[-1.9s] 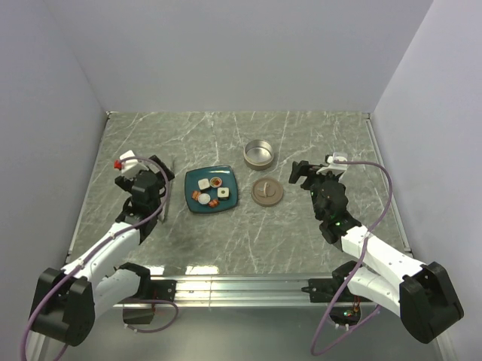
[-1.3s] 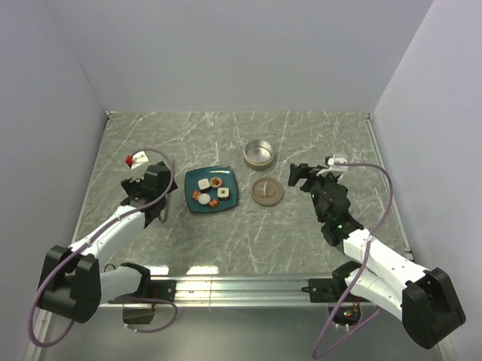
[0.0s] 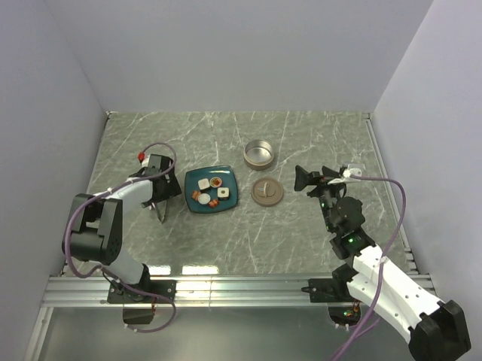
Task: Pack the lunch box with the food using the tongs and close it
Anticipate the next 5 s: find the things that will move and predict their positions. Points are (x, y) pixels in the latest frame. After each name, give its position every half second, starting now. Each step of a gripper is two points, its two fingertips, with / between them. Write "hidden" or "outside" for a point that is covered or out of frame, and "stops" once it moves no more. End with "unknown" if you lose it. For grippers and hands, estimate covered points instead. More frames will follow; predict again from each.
metal tongs: (163, 190) (162, 189) (158, 179) (176, 180) (199, 192) (208, 211) (208, 211) (213, 214) (214, 214) (217, 213) (220, 210)
robot's left gripper: (151, 203)/(174, 194) (153, 200)/(163, 197) (149, 184)/(162, 179) (168, 185)/(180, 182) (194, 202)/(204, 202) (198, 223)/(210, 223) (199, 226)/(212, 226) (203, 228)/(216, 229) (206, 226)/(218, 226) (206, 227)/(219, 228) (210, 226)/(218, 227)

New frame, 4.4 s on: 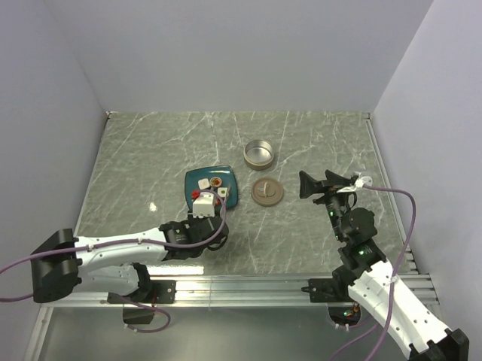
metal tongs: (216, 213) (219, 212) (222, 203) (225, 193) (230, 182) (246, 164) (251, 164) (252, 164) (242, 161) (214, 178) (198, 200)
sushi roll with green centre: (223, 193) (224, 193) (228, 183) (231, 173) (237, 163) (254, 144) (259, 148) (264, 154) stops
robot's left gripper: (205, 228)/(217, 228) (210, 226)/(219, 227) (211, 222)/(219, 223) (213, 214)/(221, 215) (223, 191)/(230, 192) (238, 169)/(246, 171) (242, 169)/(249, 170) (240, 168)/(251, 171) (233, 168)/(244, 170) (206, 189)/(218, 189) (190, 211)/(203, 210)

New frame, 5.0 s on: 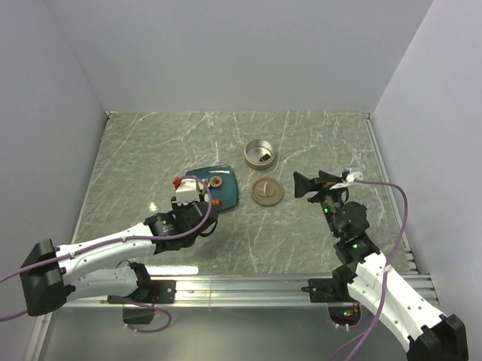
metal tongs: (197, 202) (197, 205) (199, 205) (200, 204) (200, 200) (203, 188) (218, 170) (240, 154) (251, 160) (253, 162) (250, 166)
square white sushi piece: (203, 184) (203, 184) (203, 184) (203, 182) (203, 178) (206, 165) (223, 147) (250, 131) (260, 140) (262, 143) (260, 147)
robot's left gripper: (190, 212)/(202, 210) (189, 215)/(201, 214) (191, 217)/(203, 216) (193, 220)/(203, 219) (194, 216)/(202, 216) (195, 204)/(203, 204) (213, 178)/(221, 179) (234, 158)/(241, 160) (241, 166)/(248, 168) (244, 166)/(251, 168) (241, 171)/(248, 173)

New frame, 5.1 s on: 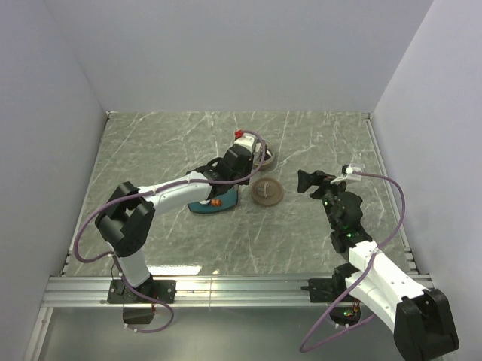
metal tongs: (249, 167) (250, 167) (252, 168) (233, 177) (208, 190) (208, 199) (211, 201) (213, 201) (214, 201) (214, 198) (215, 189)
sushi roll with orange topping: hidden hidden hidden hidden (215, 182) (216, 182) (218, 181) (218, 180) (218, 179) (218, 176) (221, 167)
robot's left gripper: (241, 171)/(248, 173) (241, 171)/(249, 174) (242, 171)/(253, 175) (227, 170)/(239, 172) (199, 206)/(211, 207) (198, 212)/(211, 212) (200, 212)/(213, 213) (202, 211)/(215, 212) (206, 214)/(214, 215) (205, 210)/(213, 211) (208, 202)/(216, 202)

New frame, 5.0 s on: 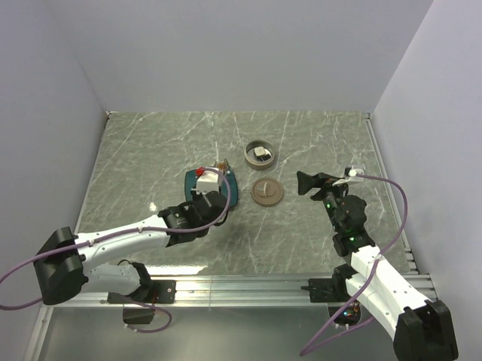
metal tongs: (215, 188) (239, 166) (252, 164) (254, 162) (253, 162) (237, 174) (213, 195) (198, 213) stops
sushi roll with orange topping: (221, 166) (248, 143) (260, 144) stops
robot's left gripper: (208, 200)/(216, 201) (232, 176)/(240, 177) (242, 170)/(250, 172) (244, 167)/(252, 169) (241, 166)/(252, 169) (231, 165)/(243, 167) (202, 204)/(214, 204) (189, 232)/(202, 231) (186, 229)/(199, 227) (189, 233)/(203, 232) (189, 232)/(202, 230)

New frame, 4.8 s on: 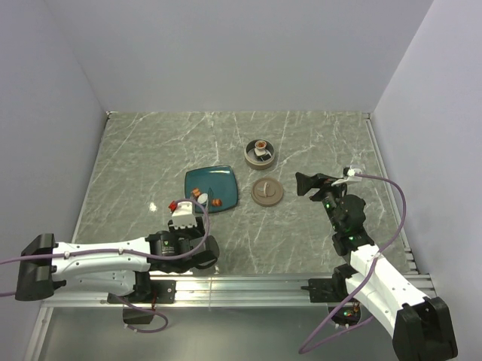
metal tongs: (196, 216) (195, 214) (197, 213) (198, 211) (201, 211) (204, 214) (204, 214) (202, 205) (218, 183) (245, 161) (249, 161)
round white food piece: (203, 199) (202, 198) (206, 199) (211, 200) (211, 199) (210, 198) (208, 196) (207, 187) (225, 164) (255, 141) (258, 142)
robot's left gripper: (189, 233)/(202, 232) (191, 230)/(201, 229) (194, 229)/(202, 228) (197, 225)/(203, 225) (194, 224)/(206, 224) (196, 230)/(208, 230) (197, 232)/(205, 232) (197, 219)/(205, 219) (211, 195)/(218, 196) (243, 166)/(250, 167) (241, 168)/(248, 169)

